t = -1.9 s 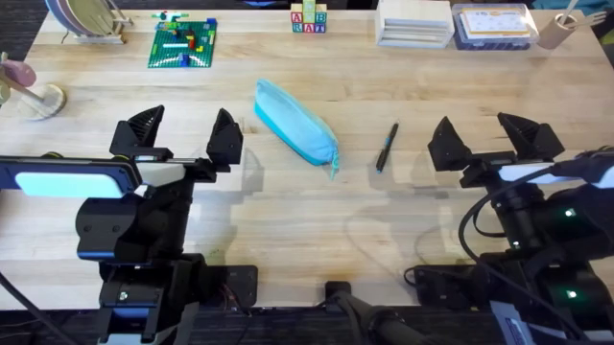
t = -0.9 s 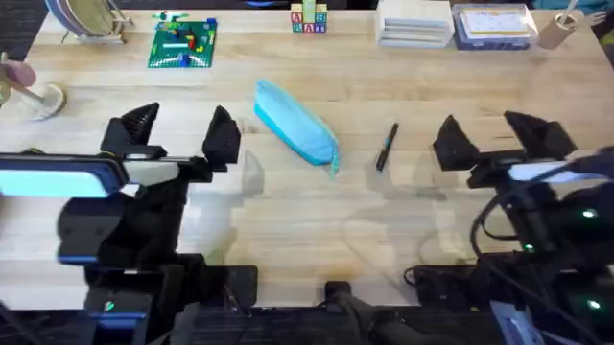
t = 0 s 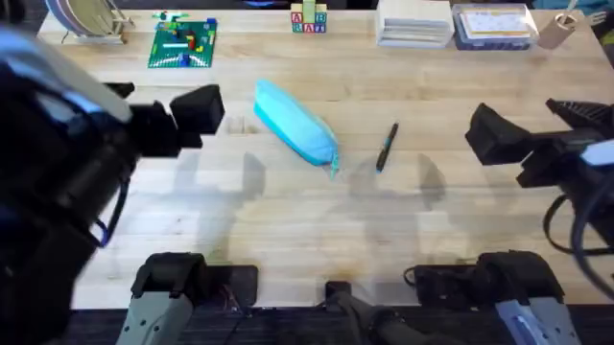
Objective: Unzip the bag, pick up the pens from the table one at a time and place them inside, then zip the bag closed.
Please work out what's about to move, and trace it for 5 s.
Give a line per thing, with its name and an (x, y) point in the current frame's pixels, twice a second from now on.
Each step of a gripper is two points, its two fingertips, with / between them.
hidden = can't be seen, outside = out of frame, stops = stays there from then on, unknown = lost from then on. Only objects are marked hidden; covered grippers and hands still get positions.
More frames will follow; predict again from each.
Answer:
robot's left gripper: (133, 85)/(200, 84) (146, 65)/(208, 64) (167, 76)/(221, 76) (168, 81)/(221, 80) (169, 86)/(222, 85) (187, 79)/(237, 91) (190, 44)/(239, 69) (205, 35)/(243, 64) (220, 31)/(252, 65) (244, 39)/(254, 87) (246, 16)/(250, 73)
robot's right gripper: (486, 102)/(552, 98) (475, 103)/(537, 100) (451, 123)/(505, 120) (440, 127)/(491, 123) stops

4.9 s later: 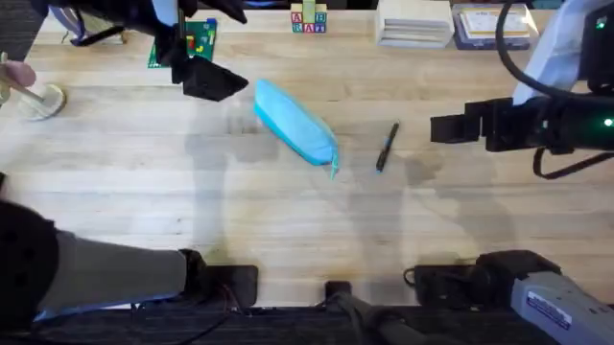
robot's left gripper: (246, 21)/(251, 78) (253, 25)/(249, 73) (260, 42)/(252, 85) (266, 46)/(260, 86) (269, 53)/(263, 90) (269, 56)/(263, 93) (269, 56)/(263, 93) (268, 61)/(263, 90) (266, 70)/(263, 84) (265, 78)/(265, 78) (265, 78)/(265, 78)
robot's right gripper: (440, 127)/(491, 123) (440, 127)/(491, 123) (440, 127)/(491, 123) (440, 127)/(491, 123) (440, 127)/(491, 123) (440, 127)/(491, 123) (440, 127)/(491, 123) (440, 127)/(491, 123) (440, 127)/(491, 123) (440, 127)/(491, 123) (423, 133)/(468, 130)

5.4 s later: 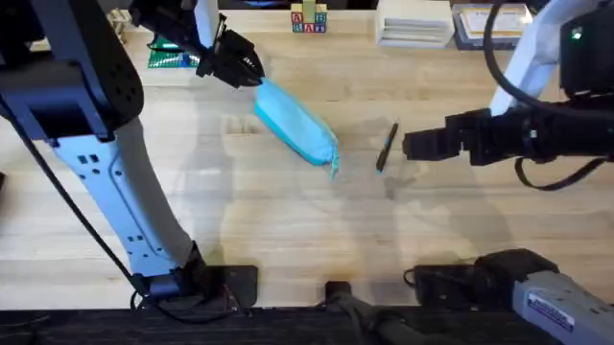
robot's right gripper: (406, 144)/(448, 136) (383, 163)/(421, 146) (354, 163)/(392, 145) (341, 164)/(379, 147) (322, 166)/(359, 149) (323, 167)/(354, 154) (326, 161)/(346, 153) (329, 159)/(341, 154) (333, 157)/(336, 156) (335, 157)/(335, 157) (335, 150)/(335, 150)

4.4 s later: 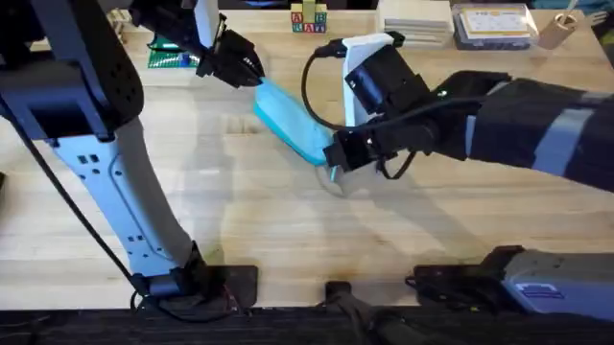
robot's right gripper: (335, 157)/(335, 157) (335, 153)/(335, 153) (335, 142)/(335, 142) (323, 120)/(323, 120) (315, 113)/(315, 113) (302, 101)/(302, 101) (289, 90)/(289, 90) (280, 81)/(280, 81) (268, 69)/(268, 69) (264, 68)/(264, 68) (270, 72)/(270, 72)

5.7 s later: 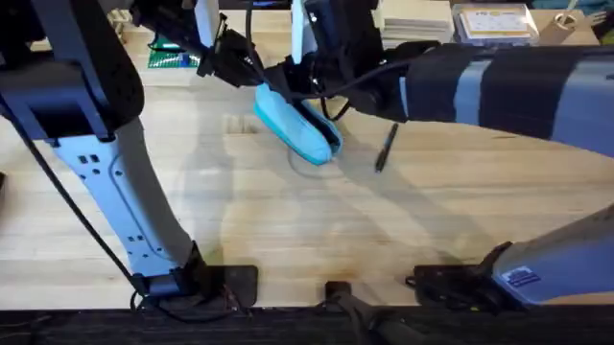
robot's left gripper: (266, 77)/(266, 77) (265, 77)/(265, 77) (266, 72)/(264, 83) (268, 60)/(262, 96) (268, 58)/(259, 94) (264, 42)/(254, 81) (251, 21)/(244, 66) (241, 8)/(252, 46) (227, 24)/(252, 42) (225, 42)/(255, 60) (217, 84)/(255, 105)
robot's right gripper: (274, 71)/(274, 71) (257, 75)/(293, 58) (267, 73)/(308, 48) (289, 93)/(330, 65) (310, 91)/(324, 82) (320, 92)/(320, 92) (320, 92)/(320, 92) (320, 92)/(320, 92) (320, 93)/(320, 92) (328, 107)/(328, 107) (323, 124)/(323, 124)

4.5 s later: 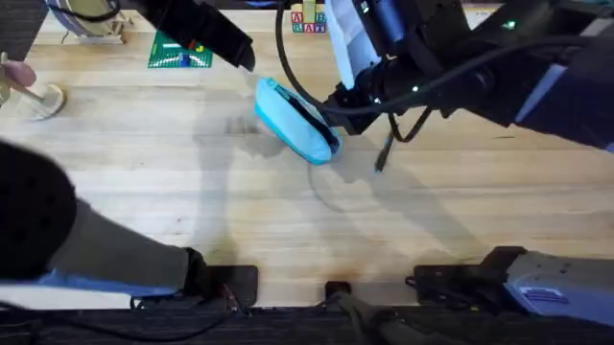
robot's left gripper: (225, 42)/(255, 60) (217, 84)/(255, 105) (209, 98)/(251, 119) stops
robot's right gripper: (328, 107)/(328, 107) (323, 124)/(323, 124) (322, 135)/(322, 135) (309, 144)/(328, 126) (302, 145)/(332, 116) (300, 118)/(336, 85) (336, 99)/(385, 72) (377, 108)/(435, 97) (394, 105)/(453, 111) (400, 117)/(452, 136) (390, 126)/(434, 143)

